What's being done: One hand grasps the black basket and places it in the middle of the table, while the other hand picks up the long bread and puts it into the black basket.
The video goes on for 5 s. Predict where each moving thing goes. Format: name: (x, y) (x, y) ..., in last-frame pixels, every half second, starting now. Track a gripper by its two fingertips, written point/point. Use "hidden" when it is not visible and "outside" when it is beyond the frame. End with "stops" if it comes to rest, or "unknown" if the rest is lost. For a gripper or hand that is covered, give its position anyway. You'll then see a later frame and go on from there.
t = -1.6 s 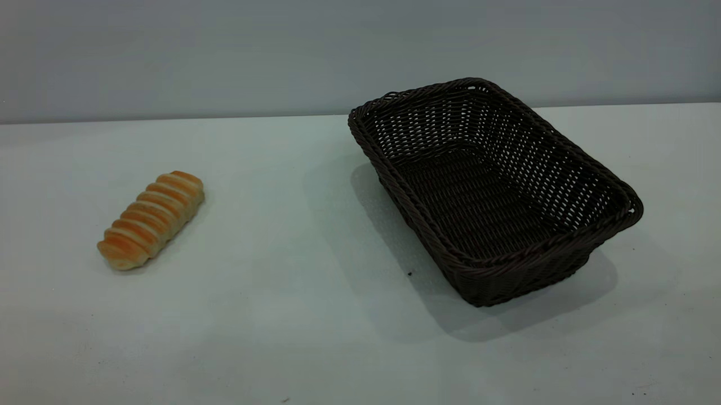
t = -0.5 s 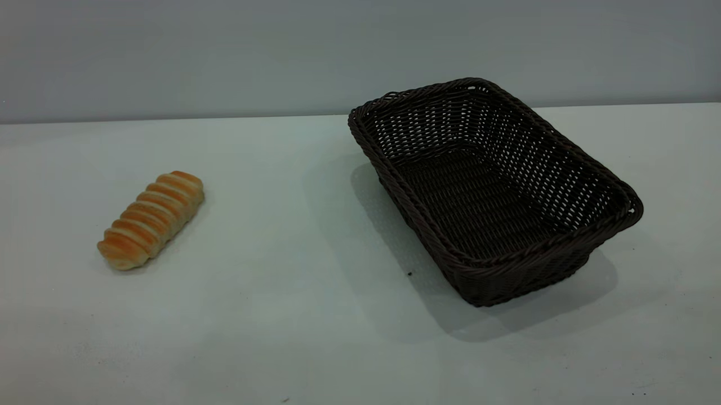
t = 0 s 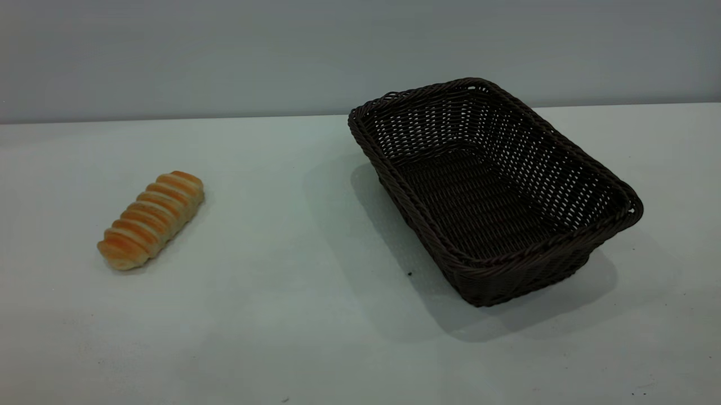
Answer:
black wicker basket: (493, 191) (493, 191) (493, 191) (493, 191) (493, 191) (493, 191) (493, 191) (492, 191) (482, 188) (446, 181) (417, 171)
robot's right gripper: outside outside outside outside outside (632, 245)/(683, 260) (581, 219)/(629, 244) (560, 237)/(604, 268) (556, 222)/(594, 257) (547, 231)/(562, 246) (551, 207)/(558, 212)

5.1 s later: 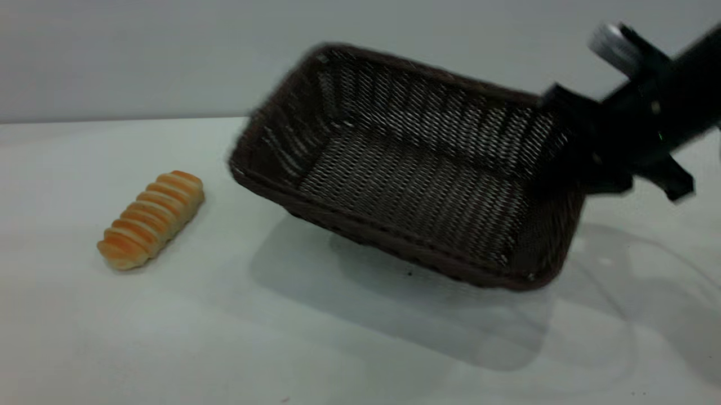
black wicker basket: (412, 169) (383, 190) (353, 212) (337, 225) stops
robot's left gripper: outside outside outside outside outside outside outside outside (28, 165)/(66, 169) (73, 206)/(103, 213) (114, 240)/(140, 248)
robot's right gripper: (542, 191)/(549, 195) (515, 172)/(523, 175) (460, 201)/(467, 203) (458, 180)/(494, 190) (570, 97)/(614, 106) (662, 34)/(712, 34) outside outside outside outside outside

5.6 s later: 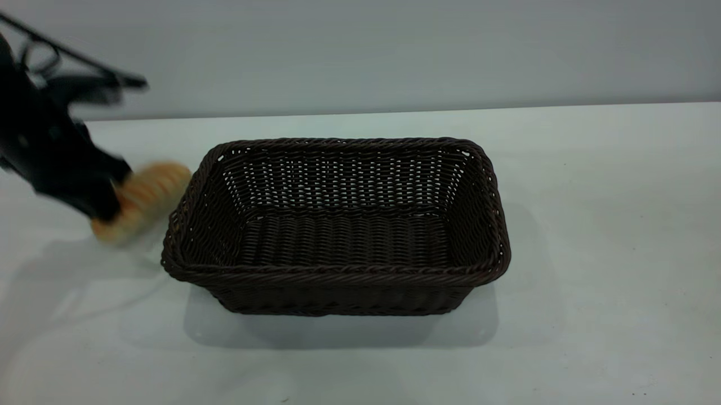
long ridged bread: (142, 204) (171, 106) (263, 173) (274, 236) stops
robot's left gripper: (107, 213)/(111, 214) (122, 76)/(126, 77) (209, 147)/(216, 149) (175, 113)/(210, 123) outside outside outside outside outside outside outside

